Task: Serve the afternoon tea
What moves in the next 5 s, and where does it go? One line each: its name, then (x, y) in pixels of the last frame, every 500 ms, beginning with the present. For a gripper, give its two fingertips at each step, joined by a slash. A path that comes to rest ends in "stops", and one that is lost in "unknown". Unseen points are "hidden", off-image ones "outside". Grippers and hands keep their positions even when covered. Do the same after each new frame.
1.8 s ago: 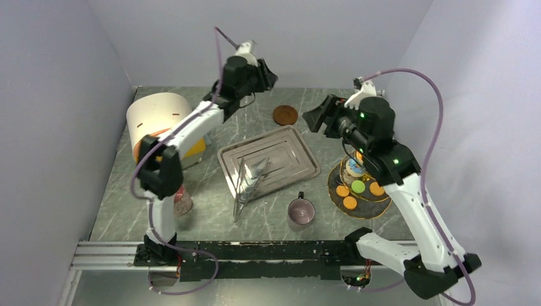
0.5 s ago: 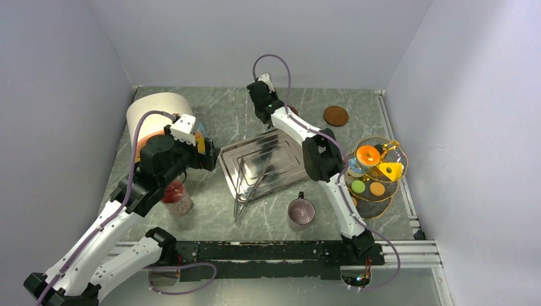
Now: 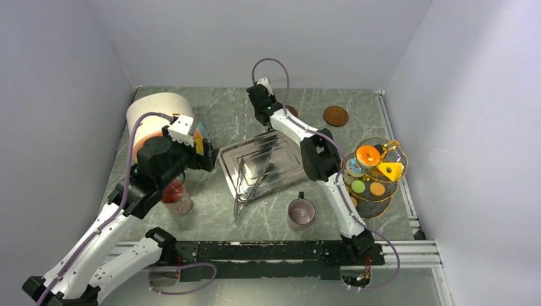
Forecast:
round brown wooden coaster: (285, 115) (285, 115) (286, 115) (292, 117) (305, 122) (308, 134) (309, 135) stops
robot's right gripper: (276, 110)/(276, 110) (277, 116)/(277, 116) (287, 116)/(287, 116) (295, 117)/(295, 117) (308, 124)/(308, 124) (318, 138)/(318, 138) (319, 140)/(319, 140) (302, 122)/(302, 122) (299, 125)/(299, 125) (305, 131)/(305, 131) (316, 137)/(316, 137)

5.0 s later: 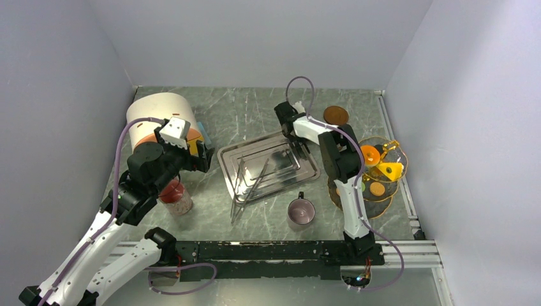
round brown wooden coaster: (313, 136) (313, 136) hidden hidden hidden hidden hidden (329, 139) (336, 143) stops
robot's right gripper: (316, 137)/(317, 137) (316, 136)/(316, 136) (319, 132)/(320, 132) (324, 136)/(324, 136) (323, 133)/(323, 133) (326, 128)/(326, 128) (331, 138)/(332, 138) (335, 145)/(335, 145) (336, 148)/(336, 148) (322, 122)/(323, 122) (309, 140)/(317, 141)

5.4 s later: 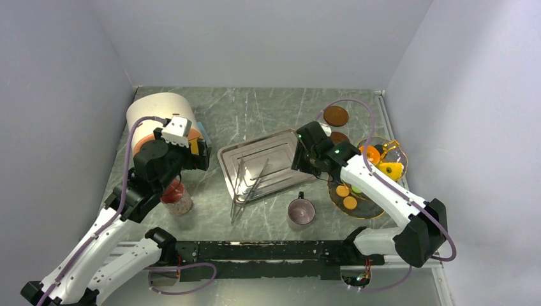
purple mug with black handle: (301, 212) (301, 212) (301, 212) (298, 212) (290, 214) (282, 215) (276, 214) stops
robot's right gripper: (292, 167)/(303, 170) (295, 185)/(305, 187) (298, 194)/(308, 196) (298, 198)/(302, 198) (294, 203)/(297, 204) (288, 206)/(290, 209) (285, 201)/(289, 206) (278, 185)/(284, 191) (279, 168)/(287, 170) (269, 226)/(281, 227) (267, 228)/(278, 229)

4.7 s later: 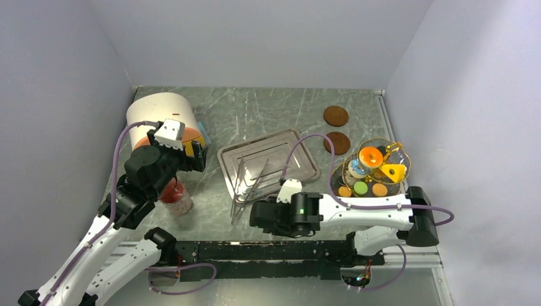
purple mug with black handle: (275, 210) (275, 210) (274, 206) hidden hidden (276, 154) (300, 132) (324, 110) (328, 105) (329, 101) (330, 101)
robot's right gripper: (268, 227)/(280, 228) (267, 228)/(279, 230) (268, 222)/(277, 223) (270, 220)/(272, 221) (266, 213)/(269, 213) (264, 162)/(267, 163) (292, 128)/(295, 129) (309, 132)/(311, 134) (311, 125)/(313, 126) (317, 116)/(319, 117) (320, 117)/(322, 118)

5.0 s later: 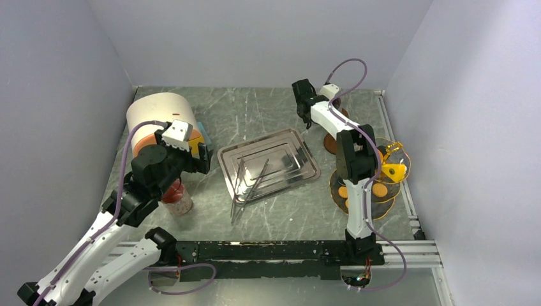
robot's left gripper: (186, 141)/(212, 149) (185, 141)/(211, 149) (184, 141)/(211, 149) (184, 141)/(211, 149) (184, 141)/(211, 149) (183, 141)/(210, 149) (187, 142)/(214, 149) (178, 157)/(193, 153) (165, 167)/(167, 166) (155, 173)/(155, 173) (151, 172)/(151, 171)
robot's right gripper: (320, 116)/(322, 118) (320, 112)/(322, 114) (323, 115)/(325, 116) (324, 117)/(326, 119) (324, 112)/(328, 115) (324, 109)/(329, 113) (311, 96)/(319, 100) (282, 108)/(291, 109) (284, 123)/(292, 124) (276, 134)/(284, 135) (275, 140)/(282, 140)

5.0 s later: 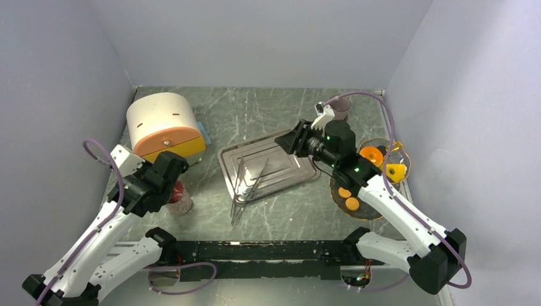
robot's left gripper: (151, 172)/(151, 171) (153, 173)/(153, 173) (161, 173)/(161, 173) (163, 176)/(163, 176) (167, 176)/(167, 176) (164, 175)/(164, 174) (163, 176)/(163, 176) (171, 176)/(171, 175) (182, 173)/(183, 173) (181, 169)/(181, 169) (173, 172)/(174, 171)

